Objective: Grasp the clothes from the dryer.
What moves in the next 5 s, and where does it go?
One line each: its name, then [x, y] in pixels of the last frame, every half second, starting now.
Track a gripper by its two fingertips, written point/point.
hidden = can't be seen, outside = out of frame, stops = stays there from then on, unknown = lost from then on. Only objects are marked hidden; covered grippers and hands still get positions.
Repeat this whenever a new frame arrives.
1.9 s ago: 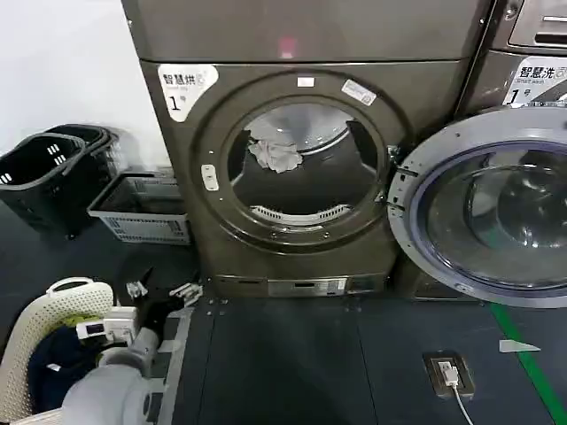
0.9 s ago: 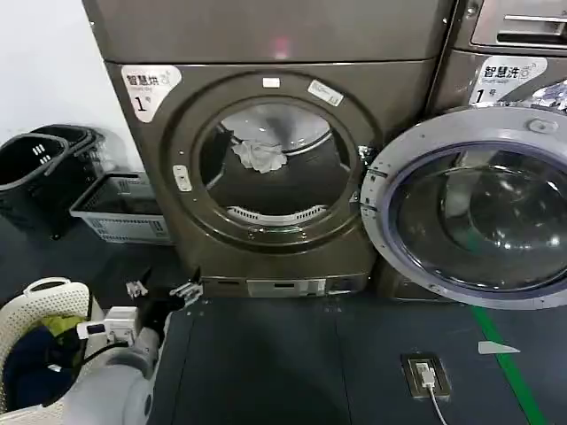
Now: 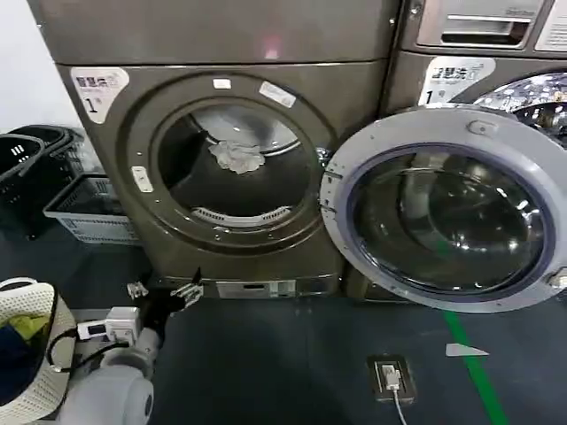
light grey cloth: [237, 157] [231, 156] [229, 158] [229, 166] [227, 174] [224, 181] [221, 190] [217, 202] hidden hidden hidden

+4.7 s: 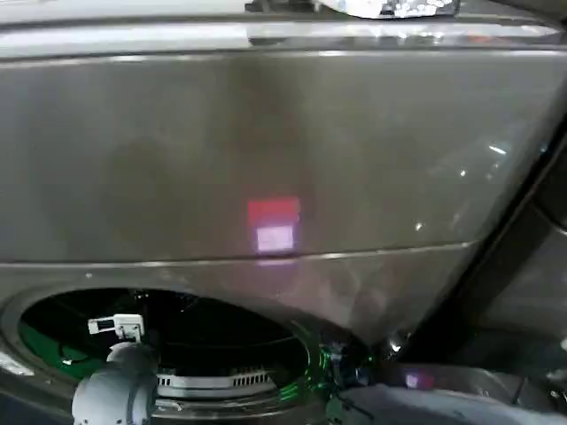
left gripper: [156, 269]/[203, 271] [157, 253]/[198, 255] [163, 230]/[199, 232] [169, 226]/[203, 228] [175, 221]/[207, 223] [179, 221]/[206, 223] [182, 222]/[204, 224] [186, 223]/[200, 224] [190, 223]/[195, 224] stops

